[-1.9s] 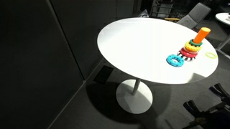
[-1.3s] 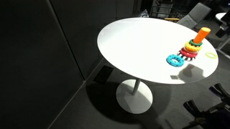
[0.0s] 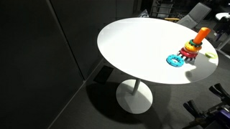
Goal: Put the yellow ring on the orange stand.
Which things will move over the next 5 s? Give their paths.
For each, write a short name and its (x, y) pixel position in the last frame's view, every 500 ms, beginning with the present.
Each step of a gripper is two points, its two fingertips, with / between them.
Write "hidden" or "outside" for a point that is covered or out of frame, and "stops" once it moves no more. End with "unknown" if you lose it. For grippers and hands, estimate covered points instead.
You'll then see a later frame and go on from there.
gripper: outside/(216, 41) outside/(222, 38) outside/(221, 37) outside/(218, 36) outside/(218, 38) (226, 40)/(212, 42) (220, 44)/(208, 47) (220, 49)/(209, 52) (217, 51)/(207, 54) (216, 52)/(206, 55) (215, 52)/(206, 55)

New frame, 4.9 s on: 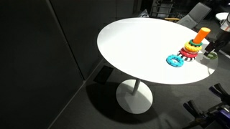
yellow ring: (211, 55) (211, 55) (211, 55) (211, 55) (211, 52) (211, 47) (211, 43) (211, 36) (212, 27) (213, 21) (212, 20)
gripper: (215, 52)/(206, 55) (216, 53)/(206, 56) (216, 53)/(206, 56) (214, 54)/(206, 57) (214, 53)/(206, 56) (214, 48)/(207, 50) (213, 42)/(206, 44) (214, 35)/(206, 37) (216, 26)/(208, 28) (216, 20)/(208, 22) (214, 19)/(207, 21)

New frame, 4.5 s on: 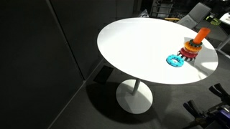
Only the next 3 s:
yellow ring: (213, 21) (212, 20) (210, 22) (209, 24) (208, 28) (207, 30) (202, 37)
gripper: (216, 20)/(209, 22) (214, 19)/(207, 21) (212, 21)/(205, 23) (211, 24)/(204, 26) (210, 28)/(204, 30) (210, 29)/(203, 31) (210, 30)/(203, 32)

